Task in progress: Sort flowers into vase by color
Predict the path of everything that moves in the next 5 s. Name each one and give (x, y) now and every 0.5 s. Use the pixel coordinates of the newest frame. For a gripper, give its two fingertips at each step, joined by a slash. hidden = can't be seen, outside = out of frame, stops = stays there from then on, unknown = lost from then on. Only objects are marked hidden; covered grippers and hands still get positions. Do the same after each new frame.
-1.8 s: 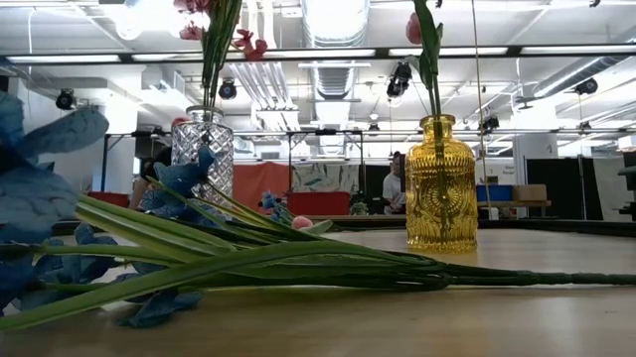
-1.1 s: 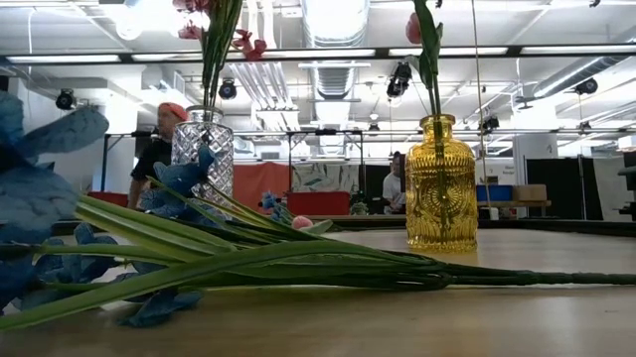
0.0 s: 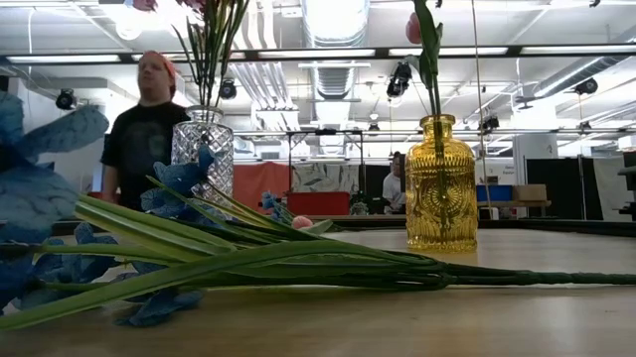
robot's left gripper: outside outside outside outside outside outside outside (107, 4)/outside (121, 81)/(114, 66) (135, 107)/(131, 88) (148, 134)/(151, 120)

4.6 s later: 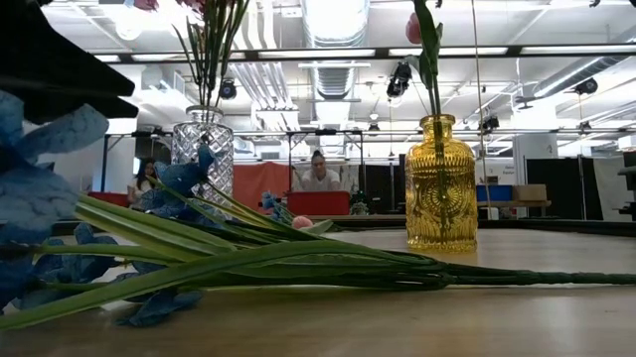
clear cut-glass vase: (203, 178) (203, 178) (203, 178) (203, 178) (203, 178) (203, 178) (207, 178) (209, 178) (212, 178) (214, 178) (217, 178)
robot's left gripper: (136, 111)/(133, 91) (150, 142)/(154, 133) (163, 169)/(174, 162) (178, 166)/(193, 163) (180, 166)/(196, 164) (181, 165)/(197, 164) (181, 168)/(196, 166) (181, 168)/(196, 166) (181, 166)/(197, 164) (193, 165)/(207, 167) (203, 160)/(219, 159)

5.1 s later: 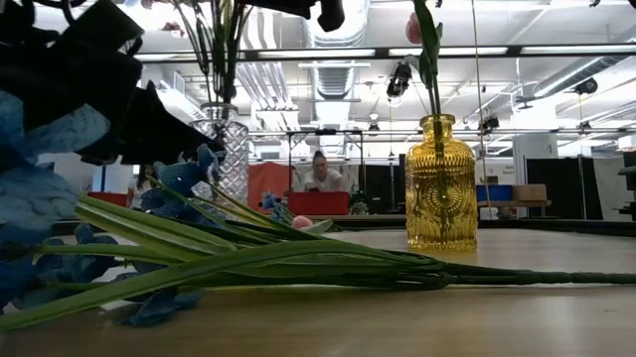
robot's right gripper: outside outside (221, 6)/(245, 27) (231, 1)/(238, 8) (223, 28)/(223, 28) (218, 26)/(225, 31) outside/(243, 17) (240, 4)/(242, 7) (232, 41)/(235, 43) (226, 36)/(243, 51) (236, 3)/(259, 30)

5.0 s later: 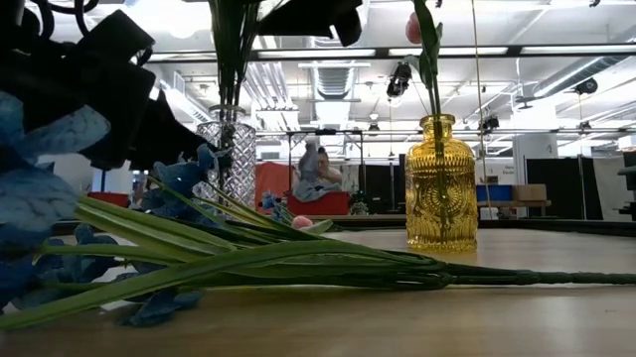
blue flower bunch: (199, 248) (199, 248) (199, 248) (199, 248) (199, 248) (262, 173) (340, 80) (392, 20) (403, 12) (330, 13) (290, 17)
robot's left gripper: (212, 164)/(228, 164) (212, 153)/(228, 151) (191, 105)/(195, 90) (151, 54)/outside (144, 70)/(117, 11) (136, 85)/(103, 27) (146, 105)/(128, 72) (183, 110)/(167, 101) (190, 123)/(188, 103) (202, 158)/(210, 148) (211, 175)/(221, 168)
robot's right gripper: (236, 3)/(259, 30) outside/(271, 30) outside/(314, 21) (349, 1)/(342, 66) (368, 173)/(359, 194) (319, 273)/(325, 253) (279, 96)/(279, 97) outside outside outside outside

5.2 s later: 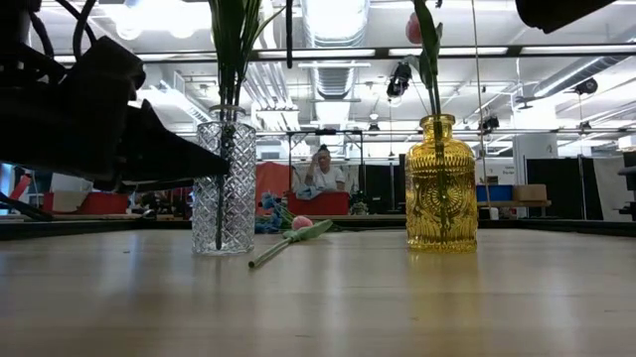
blue flower bunch: (289, 18) (250, 16) (232, 17) (228, 23) (227, 30) (227, 37) (227, 42) (227, 44) stops
robot's left gripper: (217, 177)/(228, 171) (217, 185)/(225, 182) (217, 186)/(224, 184) (217, 187)/(224, 184) (217, 187)/(224, 184) (217, 187)/(224, 184) (217, 187)/(224, 184) (217, 187)/(224, 184) (216, 186)/(225, 182) (216, 182)/(226, 172) (176, 164)/(165, 141)
robot's right gripper: outside outside outside outside outside (224, 1)/(226, 2) (220, 23)/(237, 34) (227, 46)/(234, 49) (226, 39)/(245, 48) (254, 34)/(275, 50) (386, 8)/(376, 43)

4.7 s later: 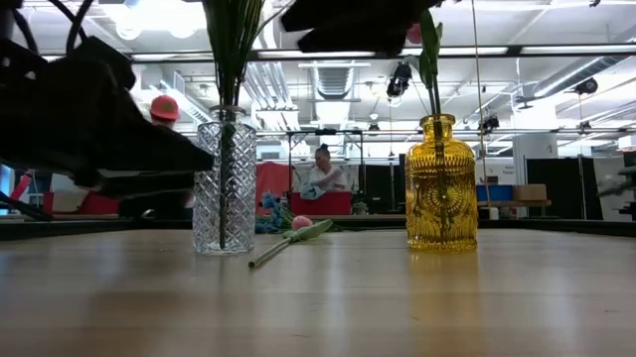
robot's left gripper: (208, 180)/(214, 167) (156, 142)/(131, 105) (155, 98)/(124, 30) outside outside outside outside outside outside outside outside
robot's right gripper: (282, 22)/(298, 44) (499, 33)/(463, 64) outside outside outside outside outside outside outside outside outside

